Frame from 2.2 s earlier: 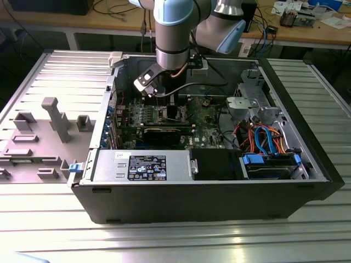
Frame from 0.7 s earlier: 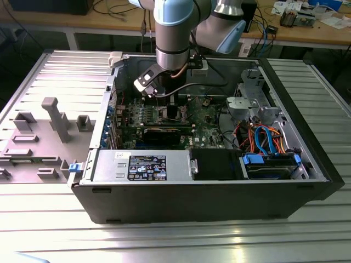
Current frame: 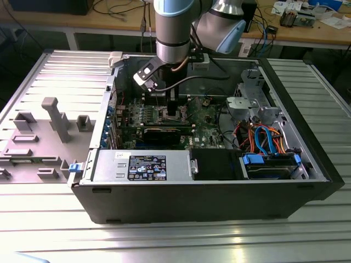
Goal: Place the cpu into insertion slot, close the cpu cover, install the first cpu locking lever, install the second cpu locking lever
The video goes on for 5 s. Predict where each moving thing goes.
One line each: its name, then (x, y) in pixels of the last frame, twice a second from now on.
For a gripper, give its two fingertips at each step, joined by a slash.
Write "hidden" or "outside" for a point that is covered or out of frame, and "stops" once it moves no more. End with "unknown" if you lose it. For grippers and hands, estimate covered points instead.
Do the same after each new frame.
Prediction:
gripper: (172, 116)/(171, 105) (171, 112)/(171, 109) (171, 110)/(171, 110) (171, 110)/(171, 110) (171, 110)/(171, 110) stops

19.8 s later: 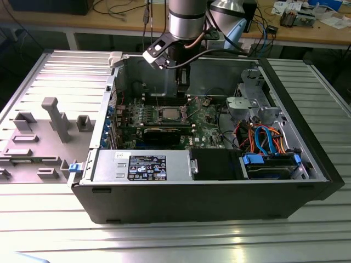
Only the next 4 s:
gripper: (180, 96)/(180, 96) (180, 96)/(180, 96) (180, 96)/(180, 96) (183, 97)/(183, 96) (188, 97)/(188, 97) (192, 97)/(192, 97) (196, 98)/(196, 98) (200, 98)/(200, 98) (206, 103)/(206, 102)

